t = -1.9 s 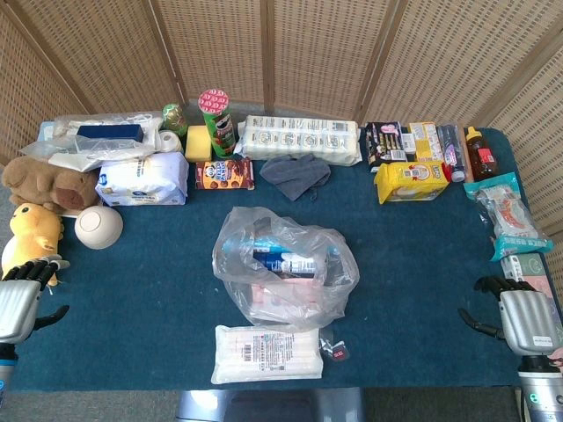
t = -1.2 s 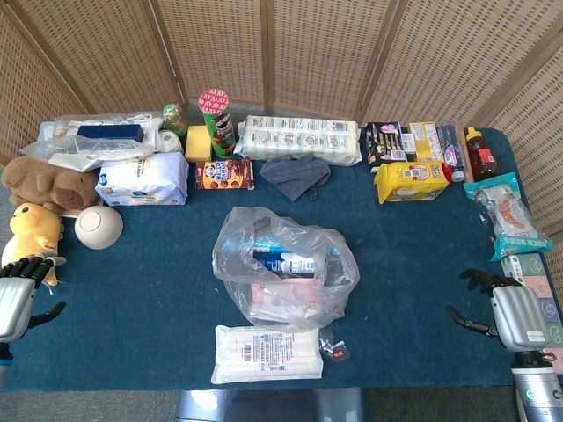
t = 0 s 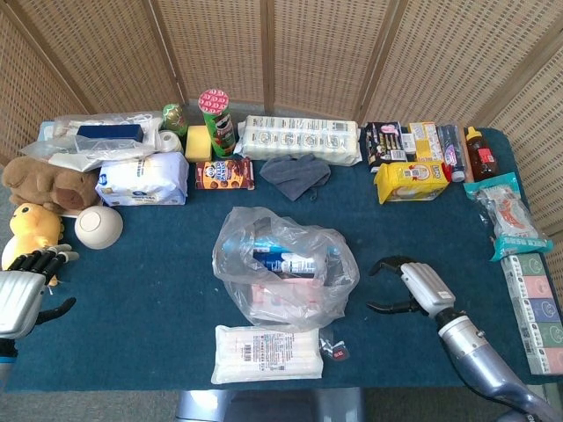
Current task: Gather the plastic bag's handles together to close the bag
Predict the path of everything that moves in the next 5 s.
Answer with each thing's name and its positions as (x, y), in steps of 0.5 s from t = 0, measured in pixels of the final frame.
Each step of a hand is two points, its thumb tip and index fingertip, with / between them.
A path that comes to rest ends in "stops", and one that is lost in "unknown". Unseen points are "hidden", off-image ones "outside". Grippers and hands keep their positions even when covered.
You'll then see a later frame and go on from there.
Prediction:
left robot hand: (75, 300)/(78, 257) (80, 299)/(85, 256) (83, 302)/(89, 259) (86, 303)/(93, 260) (89, 302)/(96, 260) (94, 296)/(102, 254) (113, 284)/(125, 243) (144, 272)/(165, 232) (188, 264)/(214, 230) (227, 259)/(258, 237) (246, 252)/(265, 244)
right robot hand: (368, 305)/(370, 273) (334, 297)/(330, 268) (325, 285)/(314, 269) (327, 263)/(304, 269) (345, 240)/(313, 267) (352, 233)/(337, 276) (351, 237)/(334, 279) (350, 240)/(317, 273) (344, 240)/(311, 273) (341, 243)/(306, 273) (341, 241)/(306, 271)

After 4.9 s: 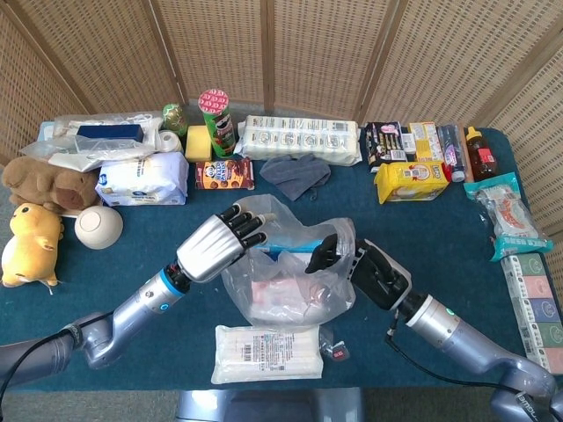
left robot hand: (245, 253)/(266, 244) (249, 250)/(262, 240) (247, 241)/(258, 234) (245, 235)/(253, 229) (243, 231)/(249, 224) (246, 229)/(254, 221) (255, 230)/(263, 222) (258, 231)/(267, 223) (261, 229)/(270, 222) (272, 229)/(281, 222) (276, 226)/(285, 219)
right robot hand: (340, 241)/(306, 272) (343, 240)/(308, 270) (343, 242)/(307, 272) (344, 243)/(306, 272) (346, 248)/(301, 266) (342, 254)/(291, 256) (334, 252)/(283, 251) (333, 240)/(283, 236) (331, 234)/(281, 231) (313, 237)/(274, 225) (307, 244)/(255, 256)

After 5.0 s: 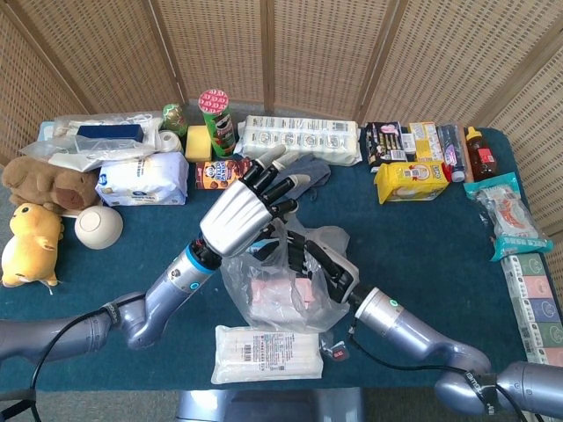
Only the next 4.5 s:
translucent plastic bag with groceries: (285, 273) (285, 275) (284, 275) (284, 273) (284, 271) (283, 269) (281, 268) (282, 268) (288, 258) (296, 249)
left robot hand: (276, 226)/(285, 219) (279, 228)/(289, 221) (281, 228)/(290, 222) (274, 223)/(290, 211) (264, 220)/(291, 195) (249, 220)/(283, 188) (228, 223)/(262, 187) (198, 225)/(226, 186) (135, 254)/(152, 210) (82, 298)/(88, 250)
right robot hand: (307, 244)/(255, 256) (305, 245)/(256, 260) (302, 240)/(254, 259) (304, 239)/(255, 259) (306, 233)/(254, 259) (307, 227)/(254, 258) (312, 215)/(252, 254) (321, 207)/(261, 255) (305, 214)/(304, 243) (305, 200)/(307, 237)

